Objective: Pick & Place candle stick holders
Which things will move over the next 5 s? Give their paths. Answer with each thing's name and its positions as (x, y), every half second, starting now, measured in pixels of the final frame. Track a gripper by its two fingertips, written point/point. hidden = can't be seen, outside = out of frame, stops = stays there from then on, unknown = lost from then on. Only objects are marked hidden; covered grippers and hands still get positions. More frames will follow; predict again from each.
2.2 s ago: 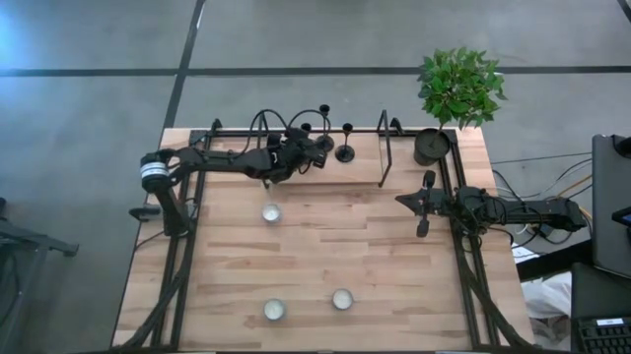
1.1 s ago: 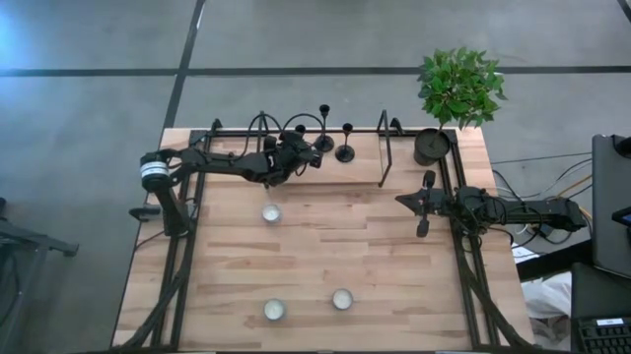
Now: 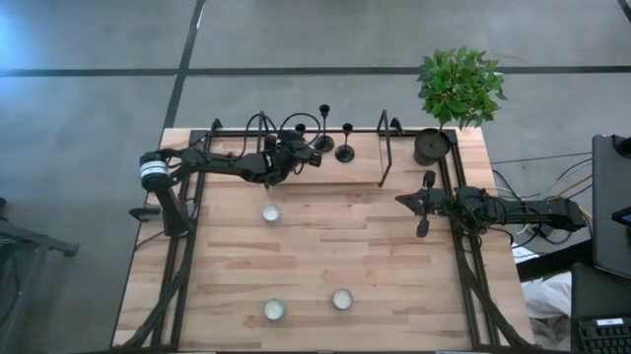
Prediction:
robot's left gripper: (304, 137)/(304, 137) (303, 138)/(306, 139) (301, 136)/(306, 138) (301, 139)/(307, 142) (294, 143)/(300, 148) (289, 185)/(291, 190) (265, 241)/(265, 243) (264, 241)/(263, 246) (269, 211)/(270, 230) (268, 207)/(280, 221) (264, 201)/(279, 213)

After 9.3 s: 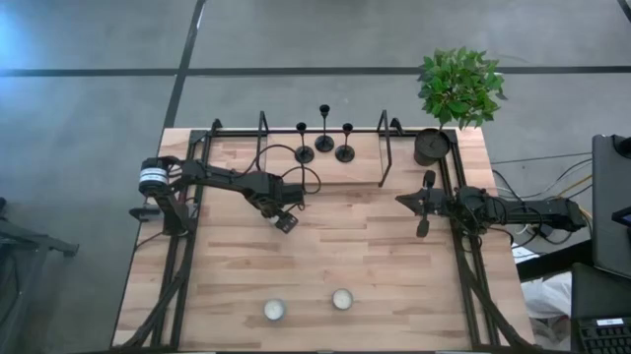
white tealight candle: (274, 214) (278, 205) (282, 196) (284, 189) (284, 183) (283, 177) (284, 170) (286, 165) (285, 165) (283, 167) (281, 169)
robot's left gripper: (275, 211)/(286, 221) (285, 206)/(294, 218) (286, 194)/(293, 208) (289, 181)/(293, 196) (288, 175)/(289, 191) (288, 168)/(287, 183) (289, 166)/(288, 181) (290, 157)/(290, 172) (288, 158)/(287, 173) (289, 159)/(286, 174) (285, 163)/(282, 178)

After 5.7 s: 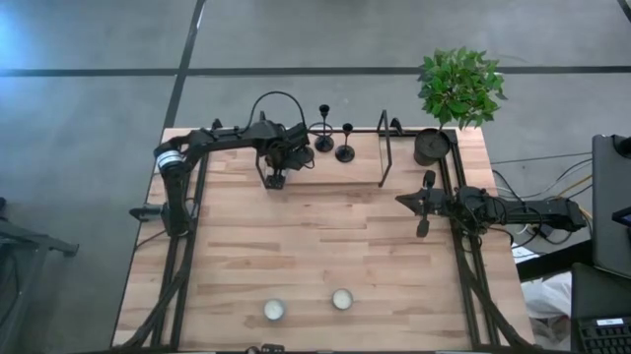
robot's left gripper: (286, 161)/(283, 178) (285, 161)/(283, 179) (285, 158)/(282, 177) (285, 156)/(283, 175) (286, 158)/(283, 177) (290, 148)/(291, 172) (262, 148)/(272, 169) (272, 180)/(279, 203) (288, 215)/(296, 236) (288, 223)/(294, 244) (280, 241)/(283, 265)

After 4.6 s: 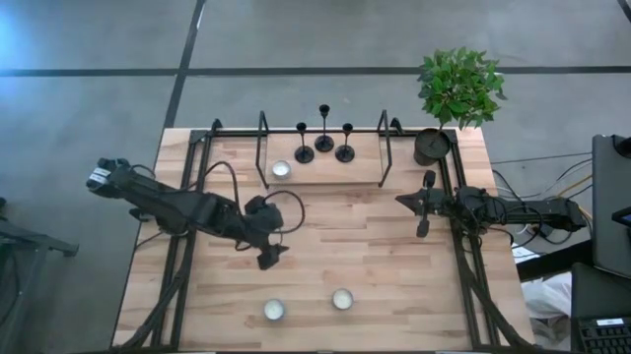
robot's left gripper: (284, 224)/(290, 246) (280, 242)/(283, 266) (273, 263)/(277, 284) (275, 272)/(291, 284) (269, 290)/(288, 303) (276, 297)/(294, 312) (271, 301)/(291, 317) stops

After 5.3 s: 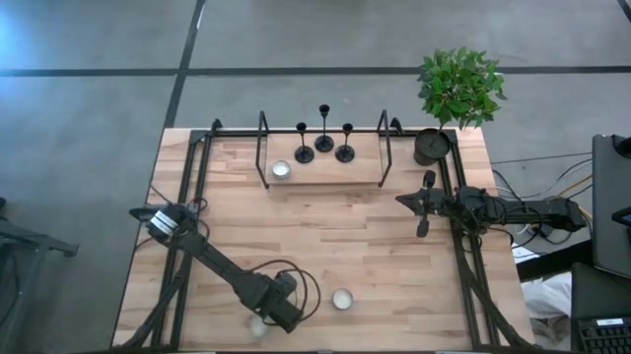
white tealight candle: (258, 325) (254, 329) (251, 332) (247, 335) hidden hidden hidden hidden hidden hidden hidden
robot's left gripper: (279, 304)/(289, 316) (281, 301)/(291, 313) (278, 297)/(294, 315) (260, 311)/(278, 328) (247, 321)/(269, 334) (241, 325)/(262, 341) (243, 329)/(260, 349) stops

